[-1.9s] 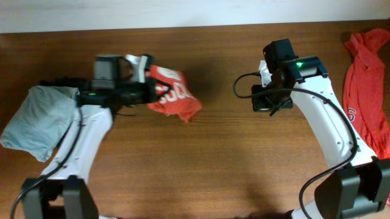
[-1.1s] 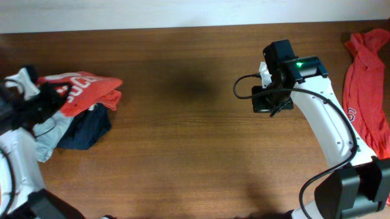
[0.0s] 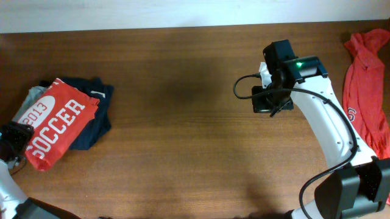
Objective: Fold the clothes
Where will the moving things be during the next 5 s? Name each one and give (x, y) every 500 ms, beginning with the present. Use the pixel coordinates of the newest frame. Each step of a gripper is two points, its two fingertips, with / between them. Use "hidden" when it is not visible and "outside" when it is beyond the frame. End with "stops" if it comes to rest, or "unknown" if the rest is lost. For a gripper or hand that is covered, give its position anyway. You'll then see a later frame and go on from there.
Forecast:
robot's left gripper: (24, 147)/(33, 129) (1, 148)/(12, 128) (37, 133)/(37, 133) (47, 130)/(47, 130) (58, 87)/(58, 86) (74, 100)/(75, 99) (56, 82)/(65, 81) (66, 108)/(107, 117) (64, 112)/(107, 122) (67, 118)/(109, 128) (67, 118)/(109, 128)
robot's right gripper: (260, 108)/(260, 108) (260, 107)/(260, 107) (259, 106)/(259, 106) (259, 108)/(260, 108) (259, 107)/(259, 107) (258, 110)/(258, 110) (260, 98)/(260, 98) (283, 88)/(306, 83) (273, 89)/(311, 82) (265, 114)/(299, 108) (281, 103)/(321, 99)

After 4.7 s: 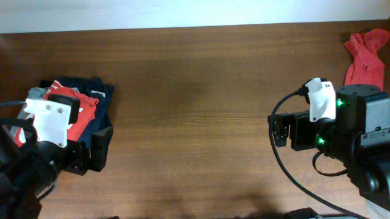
robot's left gripper: (67, 118)/(109, 128) (67, 118)/(109, 128) (66, 118)/(109, 128) (66, 118)/(109, 128) (66, 118)/(109, 128) (66, 118)/(109, 128) (64, 102)/(108, 115) (95, 129)/(131, 142) (111, 143)/(143, 156) (115, 140)/(146, 152) (115, 140)/(146, 152)
robot's right gripper: (269, 118)/(305, 113) (295, 111)/(337, 109) (279, 138)/(312, 139) (272, 144)/(303, 144) (269, 145)/(299, 144) stops

